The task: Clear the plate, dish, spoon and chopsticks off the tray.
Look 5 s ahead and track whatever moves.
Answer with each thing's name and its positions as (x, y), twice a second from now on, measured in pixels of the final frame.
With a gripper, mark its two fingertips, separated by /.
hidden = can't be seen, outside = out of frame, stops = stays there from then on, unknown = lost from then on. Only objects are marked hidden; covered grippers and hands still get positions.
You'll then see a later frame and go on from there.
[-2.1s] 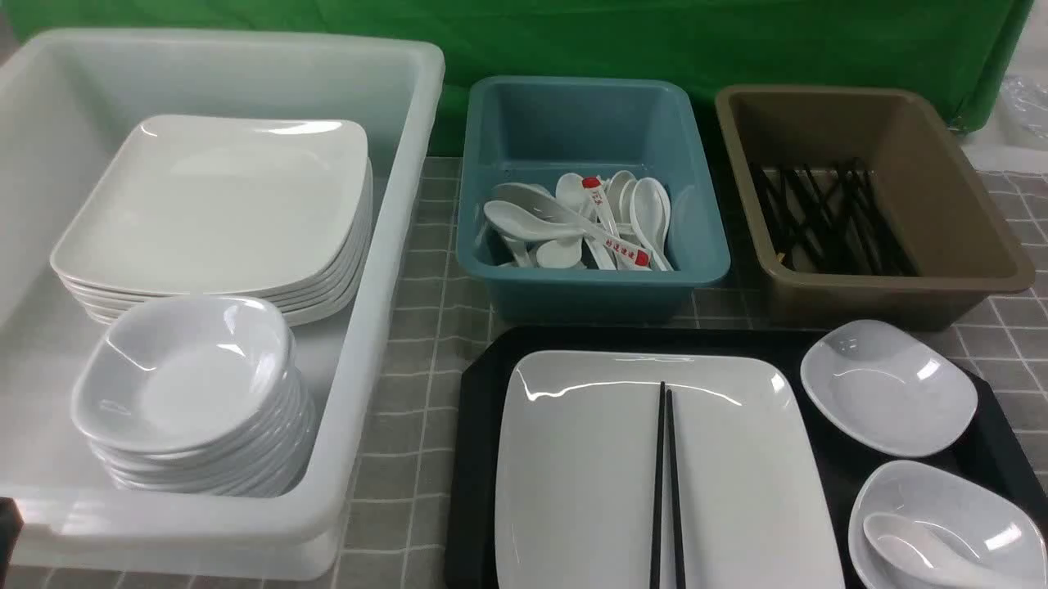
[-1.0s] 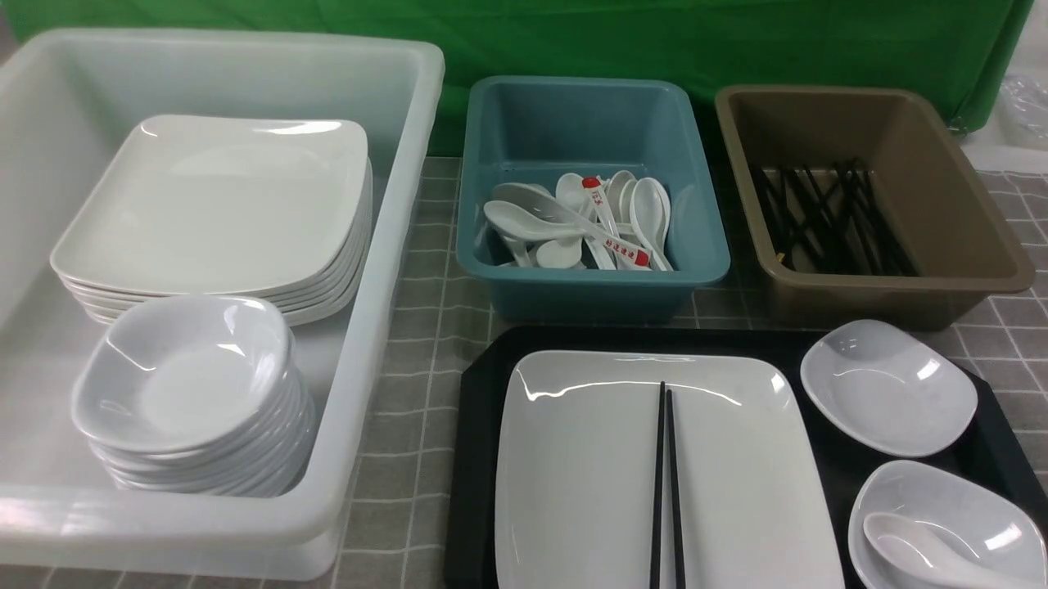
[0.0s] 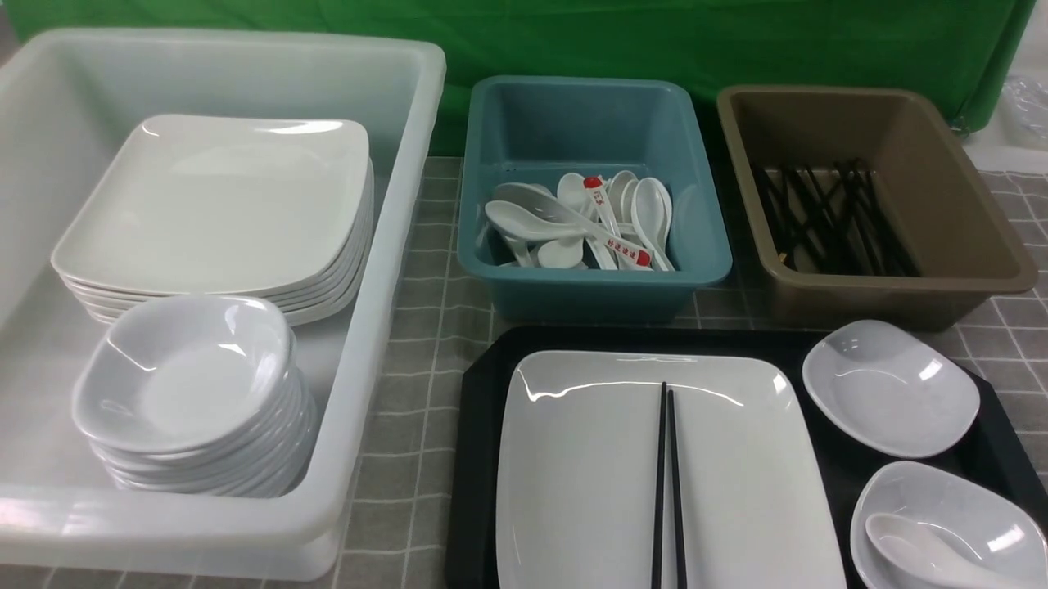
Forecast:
white soup spoon: (940, 556) (940, 556) (940, 556) (940, 556) (940, 553) (943, 535) (945, 517) (867, 391) (708, 270) (612, 198) (612, 198)
robot's left gripper: outside (208, 374)/(208, 374) (618, 521)/(618, 521) (777, 408)/(777, 408) (770, 401)/(771, 401) (771, 400)/(771, 400) (769, 380)/(769, 380) (585, 194)/(585, 194) (520, 168)/(520, 168) (577, 310)/(577, 310) (677, 457)/(691, 463)
robot's right gripper: outside outside (949, 541)/(976, 521) (959, 569)/(999, 527) outside/(974, 550) (950, 568)/(955, 564) (947, 505)/(951, 501) (849, 235)/(855, 233) (643, 78)/(661, 77) (780, 104)/(798, 98) outside

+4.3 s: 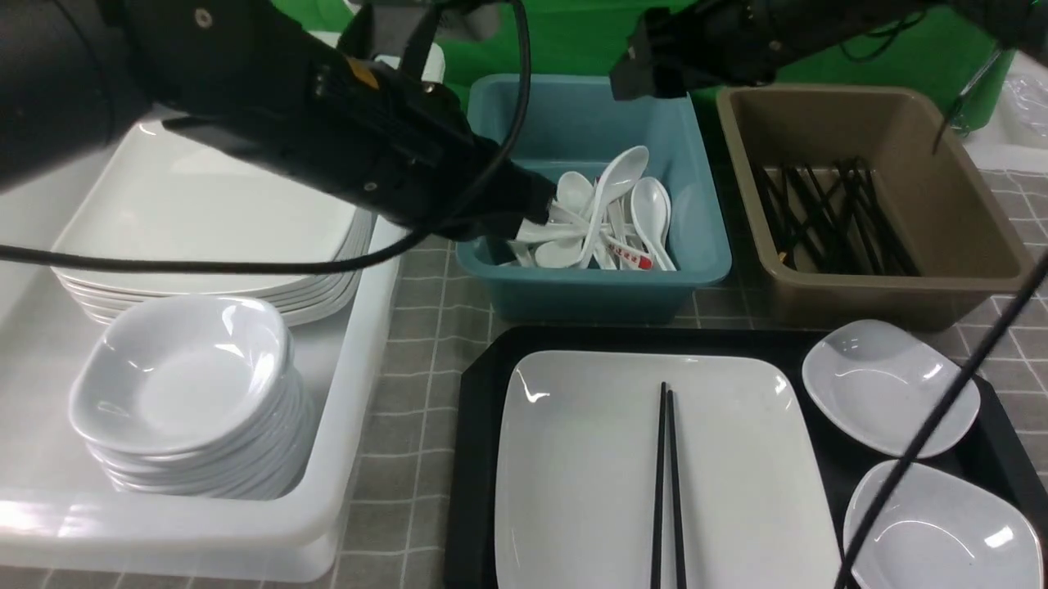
pair of black chopsticks: (668, 489) (668, 489) (668, 489) (681, 468) (745, 360) (809, 253) (855, 165) (834, 155) (819, 179) (819, 209) (824, 213)
robot's left gripper: (517, 220)/(518, 220) (673, 435)/(674, 435) (661, 478)/(724, 502) (662, 500)/(706, 516) (668, 509)/(690, 517) (754, 414)/(768, 419) (882, 12)/(898, 11) (850, 95)/(862, 95) (806, 105)/(827, 105) (753, 204)/(792, 212) (676, 361)/(677, 361)
robot's right gripper: (623, 83)/(681, 76) (959, 120)/(966, 118) outside outside outside outside outside outside outside outside outside

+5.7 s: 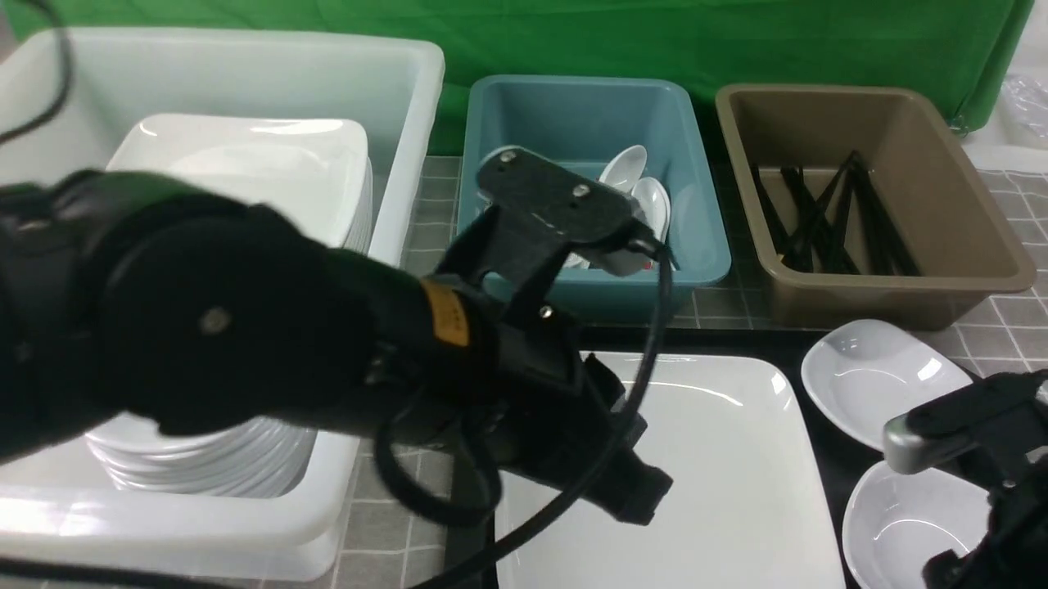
small white dish: (940, 533) (940, 533) (741, 455) (492, 357) (243, 259) (146, 354) (169, 371) stops
small white dish: (888, 388) (888, 388) (889, 388) (891, 388) (892, 388) hidden hidden (892, 388) (894, 390) (904, 402) (609, 252)
robot's left gripper: (632, 430)/(632, 430) (609, 454)/(609, 455) (624, 415)/(625, 416) (492, 243)/(493, 243) outside outside outside (255, 202)/(255, 202) (474, 303)/(474, 303) (494, 308)/(494, 308) (433, 225)/(433, 225)
robot's right gripper: outside outside outside (860, 317)/(868, 313) (249, 264)/(258, 255) (146, 346)/(163, 325) (309, 240)/(327, 212) (798, 279)/(812, 269) (839, 445)/(889, 410) (853, 453)/(877, 434) (797, 283)/(804, 278)

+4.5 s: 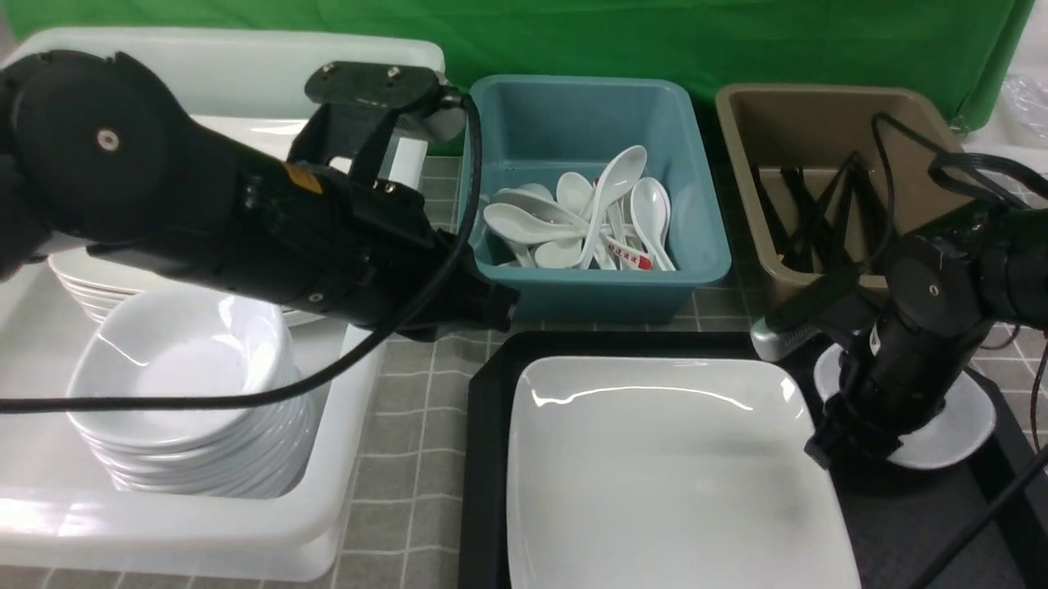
small white dish: (904, 402) (609, 252) (324, 172) (137, 340) (175, 358) stops
large white square plate: (676, 488) (677, 485) (678, 483) (678, 483) (678, 483) (678, 483) (677, 476) (676, 468) (680, 445) (676, 317) (547, 62)
robot's left gripper: (494, 308)/(494, 308) (433, 225)/(433, 225) outside outside outside (320, 396)/(321, 396) (367, 407)/(367, 408) (369, 406)/(369, 406) (369, 400)/(369, 400) (306, 333)/(306, 333) (44, 74)/(44, 74)
robot's right gripper: (853, 453)/(877, 434) (797, 283)/(804, 278) (243, 229)/(250, 220) (116, 413)/(141, 376) (221, 293)/(263, 237) (833, 286)/(836, 284) (818, 580)/(894, 584) (810, 567)/(836, 572) (849, 487)/(857, 487) (874, 293)/(881, 293) outside

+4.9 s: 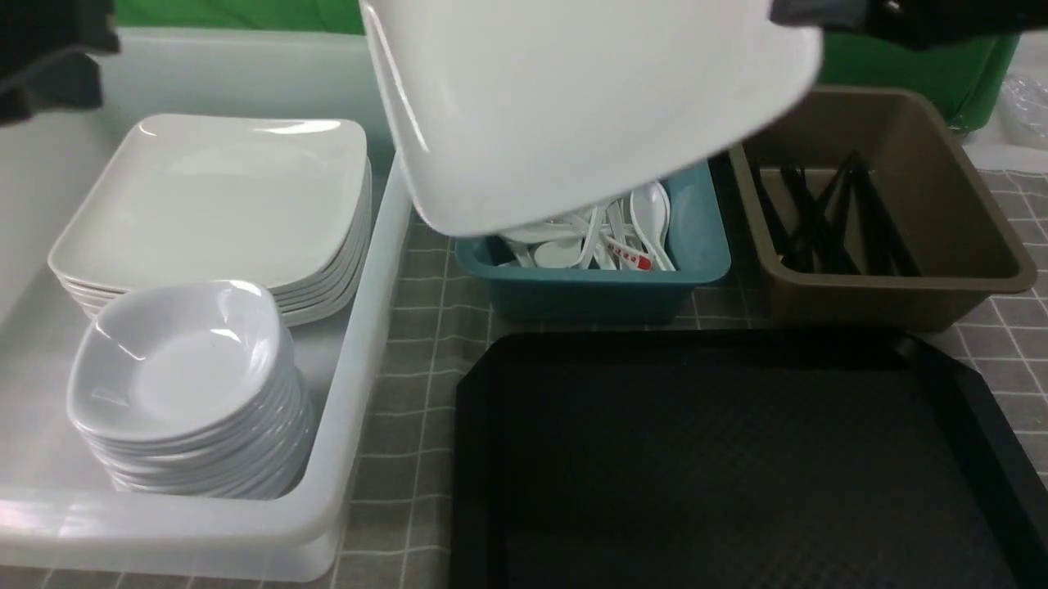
large white square plate: (581, 59) (411, 74) (240, 89) (204, 161) (210, 200) stops
robot's left gripper: (69, 78)/(70, 78) outside outside outside outside (299, 175)/(299, 175) (494, 343)/(495, 343) (517, 375)/(517, 375) (432, 220)/(433, 220) (283, 57)/(283, 57) (280, 145)/(281, 146)
robot's right gripper: outside outside/(402, 1) (348, 85)/(354, 89) (340, 89)/(365, 104) (367, 94)/(388, 101) outside outside outside outside outside outside

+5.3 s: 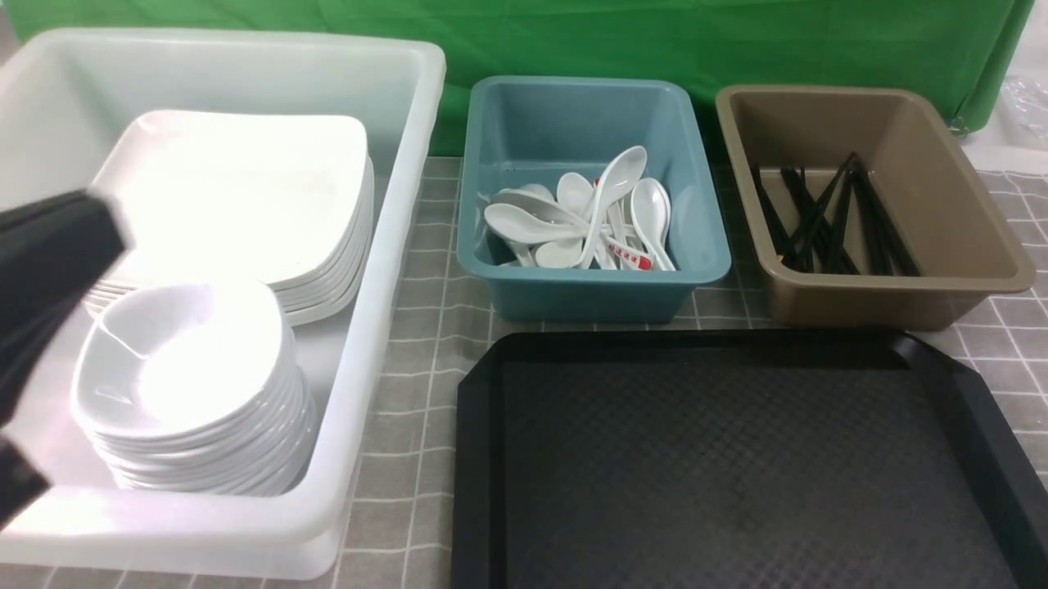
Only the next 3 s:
robot's left gripper: (116, 220)/(116, 220) outside (1, 511)/(2, 511) stops

